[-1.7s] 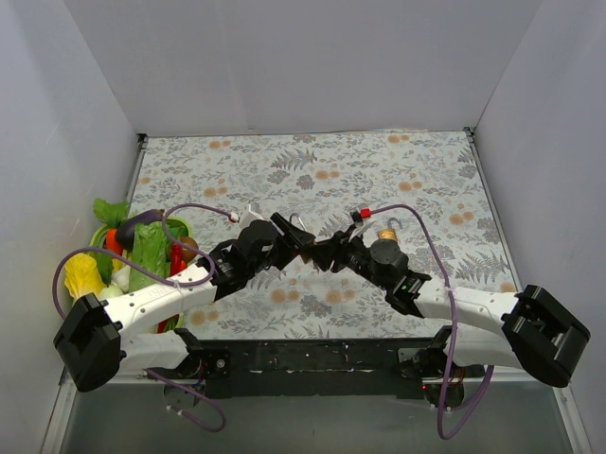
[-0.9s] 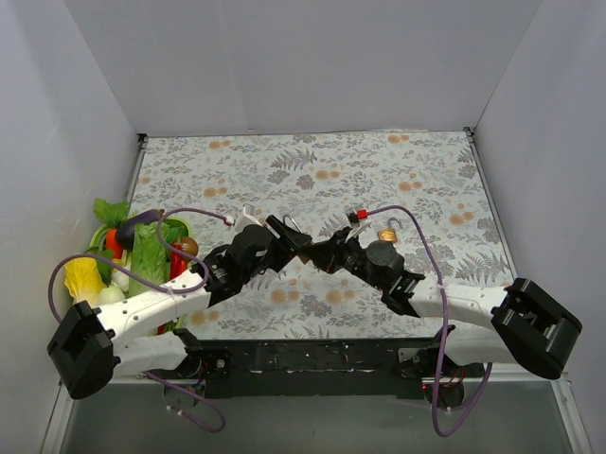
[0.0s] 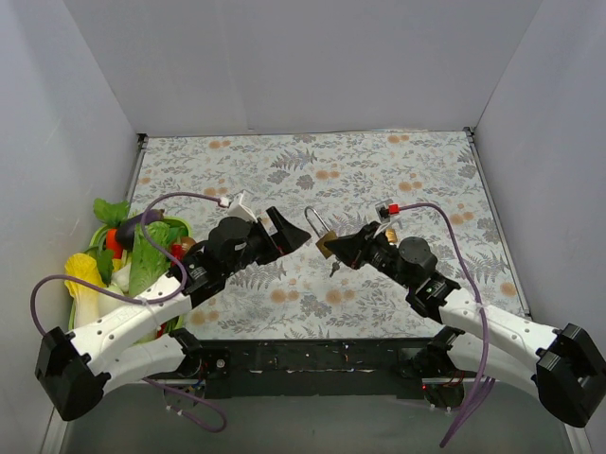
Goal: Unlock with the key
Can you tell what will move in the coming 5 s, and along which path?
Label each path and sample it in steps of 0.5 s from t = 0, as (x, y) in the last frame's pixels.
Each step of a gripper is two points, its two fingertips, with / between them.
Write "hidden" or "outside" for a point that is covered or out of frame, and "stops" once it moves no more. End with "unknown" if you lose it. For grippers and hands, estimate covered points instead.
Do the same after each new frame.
long-shackle brass padlock with keys: (322, 235) (321, 239) (318, 242) (317, 245) (316, 250) (319, 254) (321, 255) (321, 256) (321, 258) (321, 260) (324, 267)
robot's left gripper: (287, 245)/(309, 234) (298, 254)/(317, 245) (289, 249)/(307, 239) (292, 251)/(309, 241) (298, 245)/(313, 234) (289, 252)/(303, 242) (307, 252)/(320, 239) (318, 244)/(330, 234) (325, 237)/(336, 232) (326, 241)/(334, 241) (321, 255)/(332, 256)
robot's right gripper: (327, 241)/(330, 239) (325, 246)/(327, 244) (325, 249)/(327, 247) (323, 251)/(325, 249) (320, 258)/(322, 257) (323, 259)/(325, 258) (325, 261)/(327, 260) (324, 263)/(326, 262) (322, 263)/(324, 262) (323, 268)/(324, 266) (327, 274)/(328, 273)

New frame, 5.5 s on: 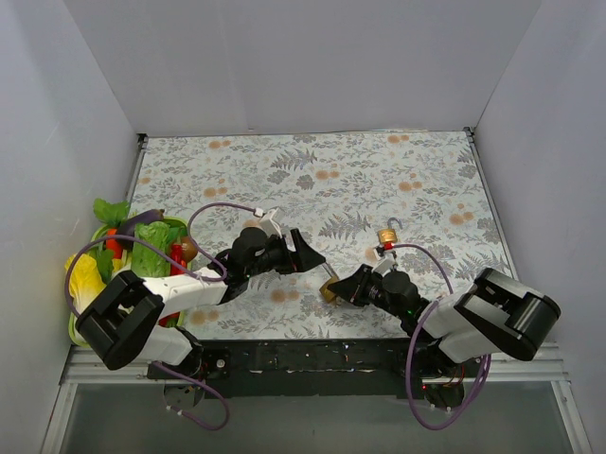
long-shackle brass padlock with keys: (329, 281) (328, 282) (328, 280) (332, 280) (335, 280) (337, 279) (339, 279) (340, 278) (345, 269) (347, 254) (352, 230)
robot's left gripper: (308, 261)/(325, 259) (304, 266)/(322, 263) (299, 282)/(323, 281) (296, 283)/(323, 292) (308, 283)/(336, 295) (319, 281)/(344, 297) (330, 281)/(346, 297) (334, 283)/(346, 297) (340, 276)/(348, 289) (339, 254)/(345, 267) (347, 235)/(351, 249)
robot's right gripper: (330, 285)/(332, 286) (327, 287)/(329, 288) (325, 280)/(333, 285) (330, 274)/(344, 280) (346, 268)/(365, 275) (365, 262)/(383, 270) (373, 260)/(391, 269) (375, 258)/(392, 268) (379, 258)/(396, 267) stops

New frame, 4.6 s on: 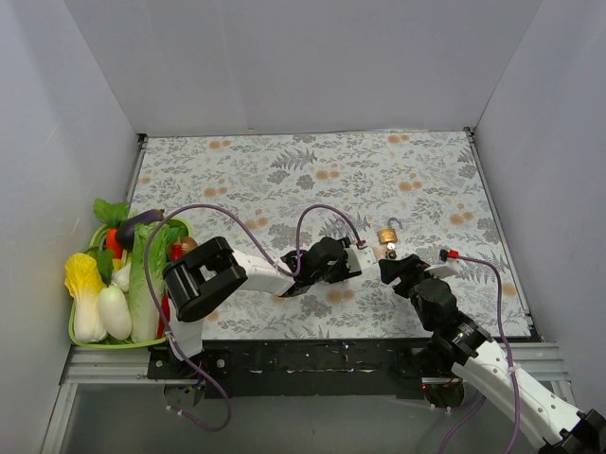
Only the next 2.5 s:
long-shackle brass padlock with keys: (347, 253) (353, 227) stops
robot's left gripper: (341, 252)/(346, 265) (347, 233)/(351, 248) (345, 219)/(354, 243) (310, 231)/(333, 250) (265, 204)/(293, 202) (220, 193)/(248, 184)
robot's right gripper: (382, 260)/(399, 269) (381, 260)/(398, 270) (381, 261)/(398, 270) (377, 255)/(404, 262) (401, 228)/(429, 236) (418, 211)/(450, 215)

